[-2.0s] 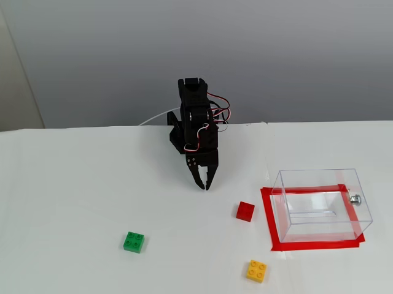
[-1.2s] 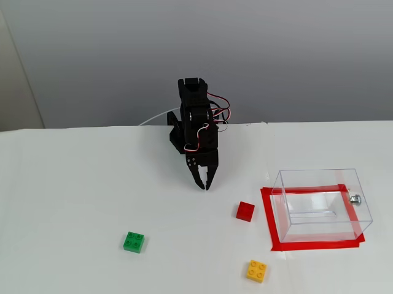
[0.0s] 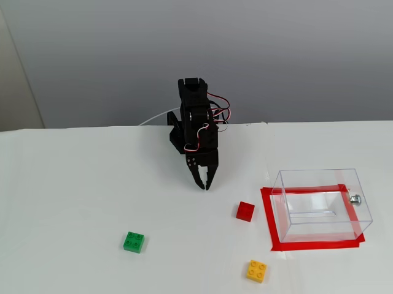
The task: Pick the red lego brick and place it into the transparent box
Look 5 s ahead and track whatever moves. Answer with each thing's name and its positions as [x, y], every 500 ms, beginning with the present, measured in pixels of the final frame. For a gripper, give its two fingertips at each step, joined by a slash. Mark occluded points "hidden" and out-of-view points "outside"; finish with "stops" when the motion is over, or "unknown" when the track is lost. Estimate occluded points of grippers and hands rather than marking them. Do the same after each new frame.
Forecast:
gripper: [204, 192]/[204, 192] [205, 194]/[205, 194] [207, 195]/[207, 195] [217, 196]/[217, 196] [227, 199]/[227, 199] [234, 203]/[234, 203] [243, 207]/[242, 208] [248, 205]/[245, 213] [248, 201]/[242, 214] [244, 199]/[238, 214] [245, 203]/[239, 219]

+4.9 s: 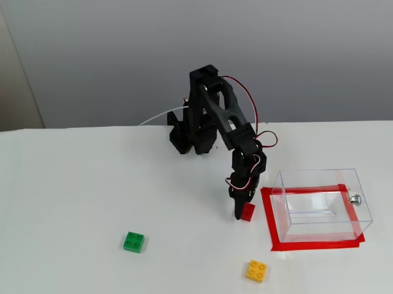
red lego brick: [246, 211] [247, 211] [248, 211] [250, 211] [256, 203] [261, 192] [270, 185] [294, 184] [311, 185] [320, 186] [326, 191]
gripper: [244, 202]/[238, 218] [245, 205]/[239, 220] [246, 206]/[242, 215] [248, 206]/[244, 215] [254, 198]/[250, 207] [260, 190]/[254, 198] [269, 184]/[262, 192] [289, 180]/[284, 189] [306, 179]/[304, 188] [317, 181]/[315, 190] [321, 180]/[320, 190]

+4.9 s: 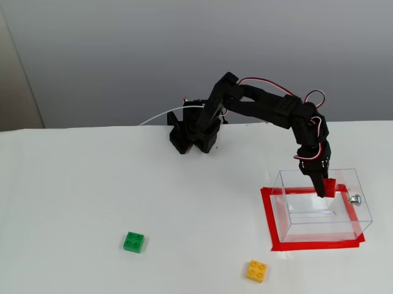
red lego brick: [327, 187] [323, 206] [319, 221] stops
gripper: [321, 180]/[320, 190] [321, 180]/[319, 197] [321, 180]/[320, 188] [317, 176]/[317, 176] [281, 168]/[281, 168] [242, 154]/[242, 154] [216, 158]/[216, 158] [212, 171]/[212, 171] [204, 196]/[204, 196] [203, 203]/[203, 203] [203, 191]/[203, 191]

